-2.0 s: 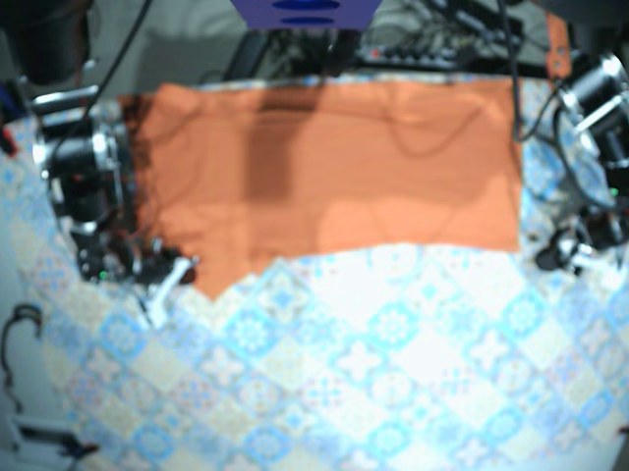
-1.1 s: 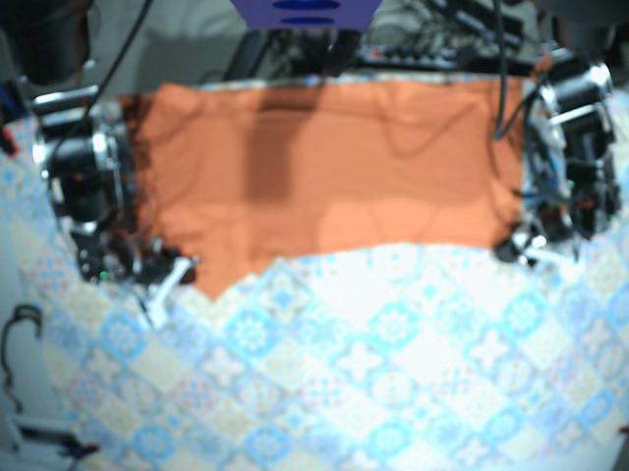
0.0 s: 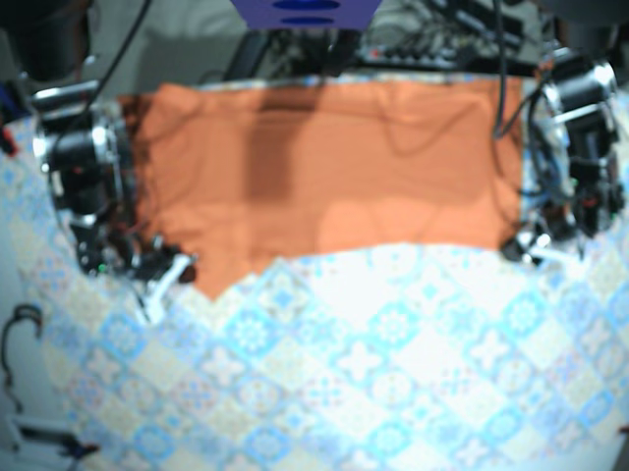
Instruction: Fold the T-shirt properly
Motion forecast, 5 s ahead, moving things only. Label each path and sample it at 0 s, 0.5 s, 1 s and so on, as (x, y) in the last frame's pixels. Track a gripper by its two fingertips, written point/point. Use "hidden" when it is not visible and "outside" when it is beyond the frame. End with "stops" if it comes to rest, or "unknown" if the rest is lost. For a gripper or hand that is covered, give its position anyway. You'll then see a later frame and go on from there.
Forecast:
robot's left gripper: (508, 237)/(494, 252) (505, 238)/(499, 243) (503, 238)/(502, 239) (507, 230)/(499, 238) (514, 232)/(502, 244) (520, 232)/(506, 244) (504, 240)/(490, 252) (492, 239)/(480, 252) (484, 240)/(484, 240) (489, 233)/(488, 233) (496, 223)/(495, 224)
robot's right gripper: (199, 258)/(198, 258) (200, 257)/(198, 257) (200, 258)/(199, 258) (200, 259)/(200, 259) (200, 259)/(200, 259) (200, 259)/(200, 259) (200, 259)/(200, 259) (201, 259)/(200, 259) (201, 259)/(200, 259) (196, 253)/(195, 253) (178, 264)/(177, 264)

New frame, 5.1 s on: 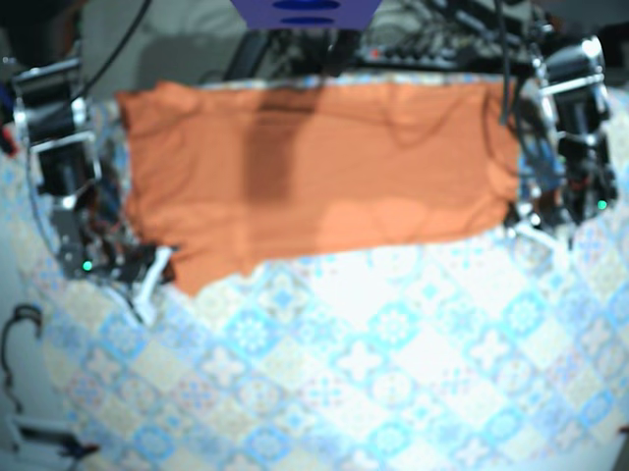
robot's left gripper: (497, 224)/(496, 224) (499, 227)/(498, 227) (489, 219)/(488, 219) (498, 205)/(497, 205) (509, 206)/(508, 206) (461, 181)/(461, 180) (483, 180)/(476, 173) (472, 185)/(459, 168) (472, 195)/(455, 167) (473, 198)/(456, 170) (473, 199)/(456, 172)
robot's right gripper: (176, 265)/(175, 265) (187, 261)/(186, 262) (150, 246)/(149, 247) (144, 228)/(143, 228) (147, 230)/(146, 230) (147, 230)/(146, 230) (147, 229)/(146, 229) (147, 229)/(146, 229) (147, 228)/(146, 229) (155, 227)/(154, 228) (156, 227)/(155, 227)

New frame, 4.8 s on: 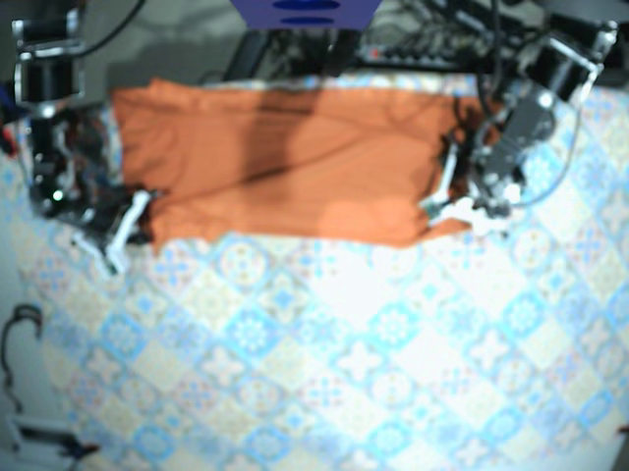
orange T-shirt: (309, 164) (309, 164) (309, 165) (309, 165) (311, 166) (310, 163) (308, 160) (307, 153) (305, 146) stops
robot's left gripper: (473, 198)/(456, 170) (470, 202)/(454, 175) (476, 210)/(459, 186) (468, 199)/(467, 197) (476, 229)/(475, 228) (483, 221)/(481, 219) (499, 211)/(497, 209) (505, 209)/(504, 207) (505, 188)/(504, 187) (507, 187)/(506, 185) (506, 175)/(504, 173)
robot's right gripper: (156, 227)/(155, 227) (156, 227)/(155, 228) (156, 226)/(155, 227) (156, 226)/(155, 227) (156, 226)/(155, 227) (155, 227)/(154, 228) (142, 212)/(141, 213) (129, 193)/(128, 194) (115, 181)/(114, 181) (143, 150)/(142, 150) (151, 142)/(150, 143)

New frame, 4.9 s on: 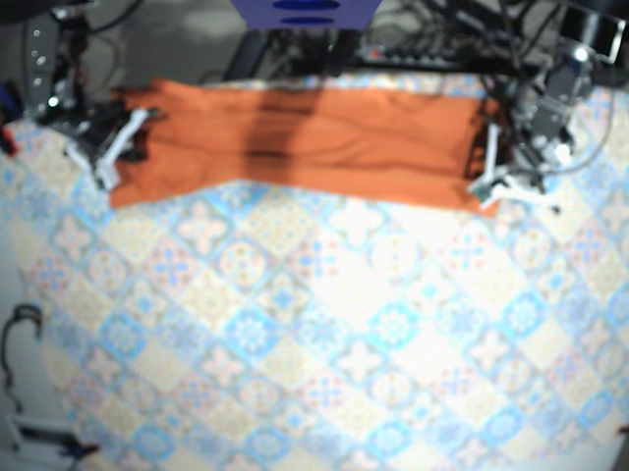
robot's left gripper: (506, 177)/(504, 176) (504, 162)/(503, 160) (500, 152)/(498, 150) (500, 153)/(499, 151) (502, 150)/(501, 149) (502, 150)/(501, 149) (509, 155)/(508, 153) (510, 153)/(509, 152) (510, 153)/(509, 151) (516, 167)/(500, 143) (534, 174)/(512, 151)
robot's right gripper: (151, 145)/(150, 145) (166, 133)/(165, 133) (166, 129)/(165, 129) (167, 140)/(166, 140) (167, 139)/(166, 140) (178, 120)/(177, 120) (180, 110)/(179, 110) (180, 110)/(179, 111) (183, 109)/(177, 110) (179, 107)/(157, 107) (101, 115)/(77, 108)

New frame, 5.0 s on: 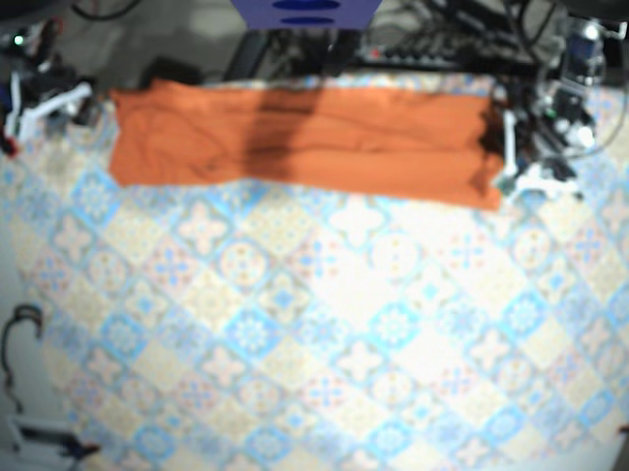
orange T-shirt: (313, 140) (313, 140) (313, 140) (313, 140) (313, 140) (313, 140) (313, 140) (313, 140) (301, 139) (280, 138) (263, 138)
robot's left gripper: (534, 174)/(512, 151) (557, 155)/(534, 151) (529, 173)/(498, 170) (487, 173)/(459, 173) (484, 163)/(456, 164) (487, 154)/(460, 155) (493, 146)/(467, 146) (485, 136)/(481, 136) (464, 135)/(462, 135) (410, 135)/(409, 133) (358, 144)/(357, 141)
robot's right gripper: (101, 115)/(77, 108) (78, 95)/(52, 88) (71, 105)/(45, 99) (70, 105)/(45, 99) (79, 106)/(52, 101) (79, 106)/(53, 100) (79, 105)/(53, 100) (79, 105)/(53, 100) (85, 106)/(58, 101) stops

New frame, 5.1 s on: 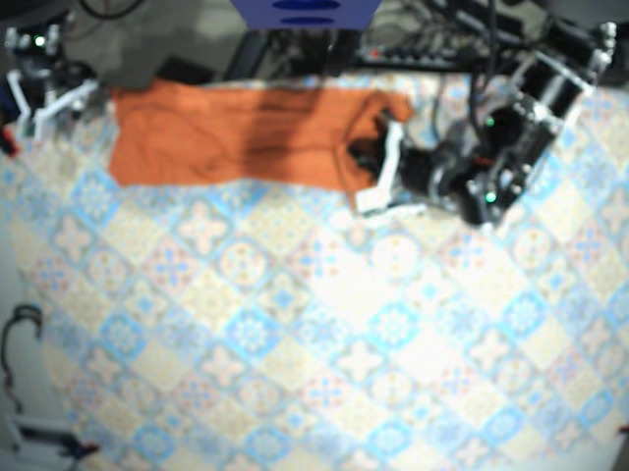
orange T-shirt: (259, 138) (250, 136) (245, 136) stops
robot's left gripper: (354, 144)/(352, 141) (305, 136)/(305, 132) (284, 136)/(283, 133) (281, 138)/(280, 135) (278, 155)/(268, 107) (289, 175)/(278, 115) (312, 156)/(310, 151) (299, 154)/(298, 153) (263, 147)/(263, 146) (258, 159)/(257, 158) (224, 145)/(224, 144)
robot's right gripper: (89, 106)/(62, 102) (103, 108)/(76, 105) (109, 104)/(82, 100) (108, 104)/(81, 101) (108, 105)/(81, 101) (111, 105)/(84, 102) (117, 108)/(90, 105) stops

